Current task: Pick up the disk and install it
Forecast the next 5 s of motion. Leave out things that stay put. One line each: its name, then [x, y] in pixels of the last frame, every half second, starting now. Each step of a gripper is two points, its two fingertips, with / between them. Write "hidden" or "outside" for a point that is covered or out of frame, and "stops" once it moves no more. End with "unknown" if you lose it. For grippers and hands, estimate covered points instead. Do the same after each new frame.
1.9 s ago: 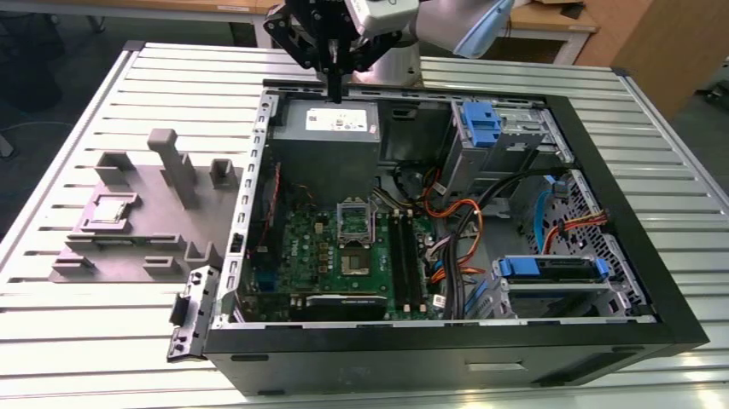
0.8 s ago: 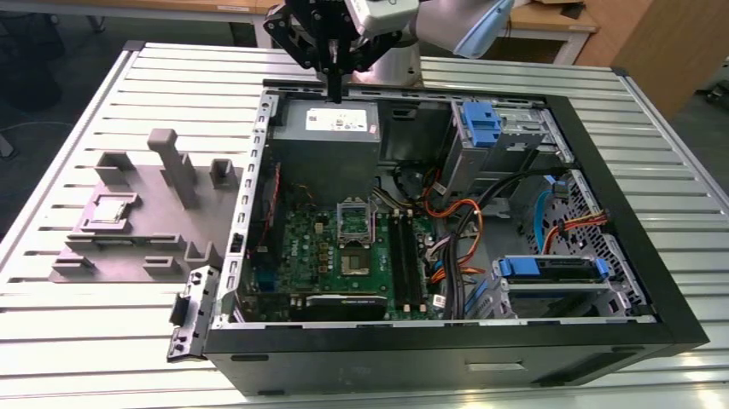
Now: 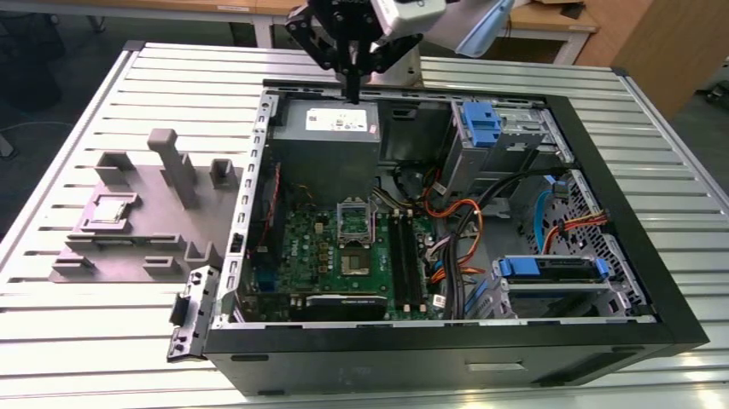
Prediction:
gripper: [356, 99]/[356, 99] [361, 100]/[361, 100] [362, 104]/[361, 104] [362, 118]/[362, 118] [366, 129]/[365, 129] [383, 134]/[383, 133] [402, 139]/[402, 139] [406, 140]/[406, 140] [408, 136]/[408, 136] [411, 144]/[411, 144] [419, 152]/[419, 152]

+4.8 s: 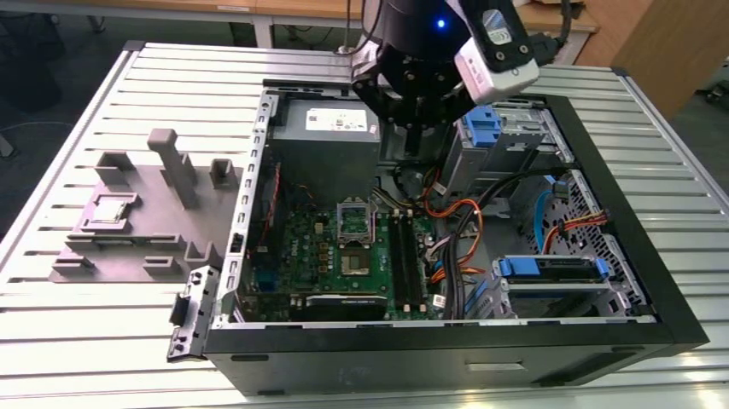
gripper: [413, 150]/[413, 150] [431, 154]/[430, 154] [450, 156]/[450, 156] [458, 147]/[457, 147] [463, 134]/[463, 134] [466, 139]/[465, 139] [469, 151]/[469, 150] [474, 161]/[474, 161] [483, 167]/[483, 167] [495, 170]/[495, 170] [508, 172]/[507, 172]

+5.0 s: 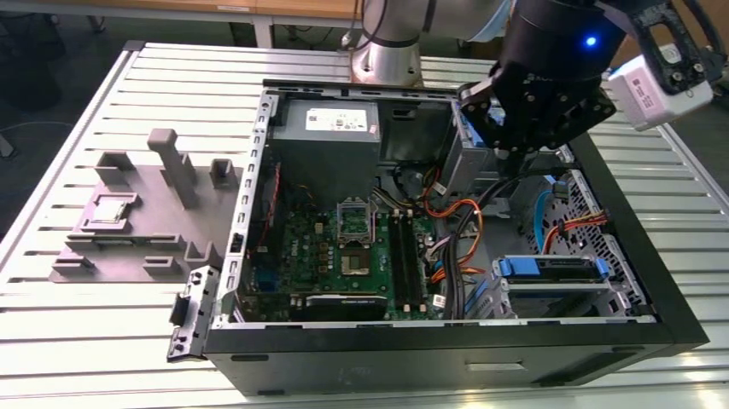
gripper: [508, 172]/[507, 172] [517, 170]/[517, 170] [528, 166]/[528, 166] [549, 166]/[549, 166] [565, 166]/[565, 166] [571, 166]/[571, 166] [575, 169]/[575, 169] [582, 171]/[582, 171] [591, 171]/[591, 171] [594, 178]/[594, 178] [596, 182]/[595, 182]

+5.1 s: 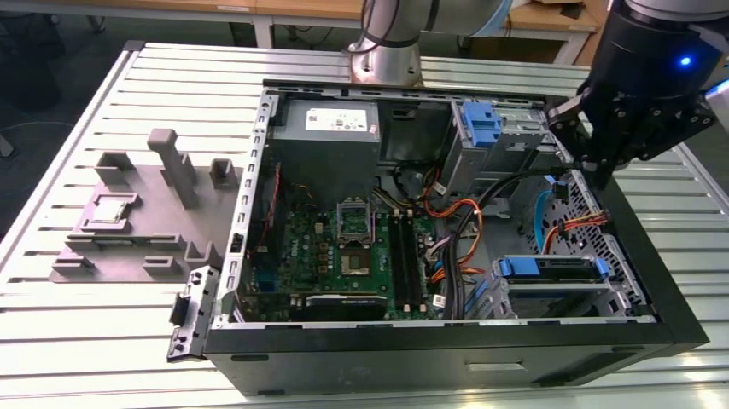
gripper: [596, 183]/[595, 183] [597, 186]/[597, 186] [602, 188]/[601, 188] [606, 190]/[604, 190] [613, 191]/[598, 191] [614, 194]/[599, 194] [615, 199]/[600, 199] [617, 203]/[602, 203] [617, 206]/[602, 206] stops

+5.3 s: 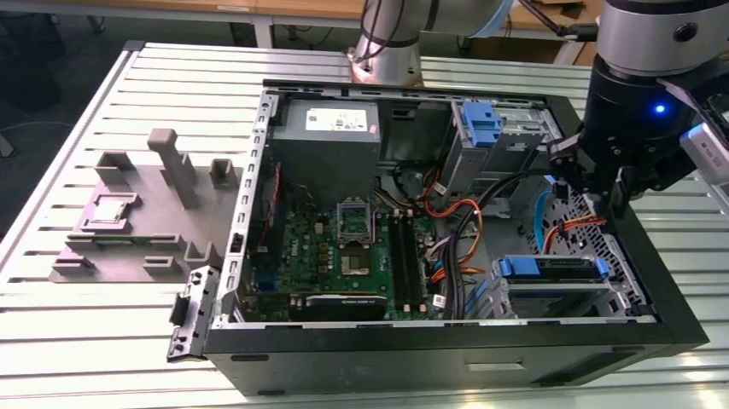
gripper: [619, 211]/[604, 212] [618, 213]/[603, 213] [618, 214]/[603, 214] [618, 214]/[603, 215] [614, 214]/[607, 215] [616, 212]/[609, 212] [612, 212]/[605, 212] [611, 215]/[604, 215] [611, 219]/[604, 219] [611, 224]/[604, 223] [610, 228]/[603, 227]

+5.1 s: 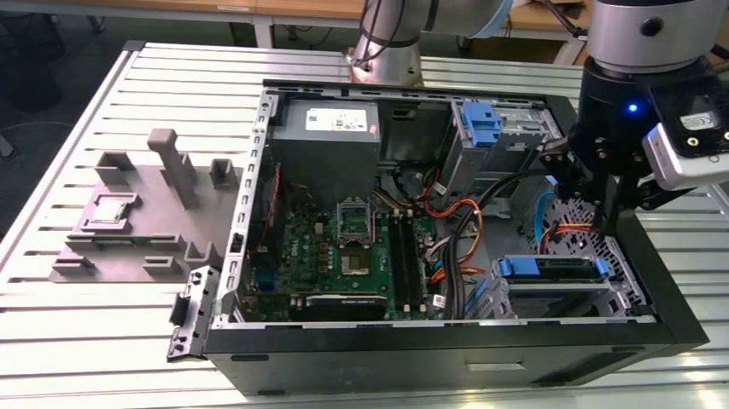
gripper: [610, 229]/[603, 227] [609, 231]/[601, 230] [608, 233]/[601, 232] [606, 233]/[599, 231] [607, 230]/[600, 228] [606, 233]/[599, 231] [603, 235]/[597, 233] [599, 233]/[593, 230] stops

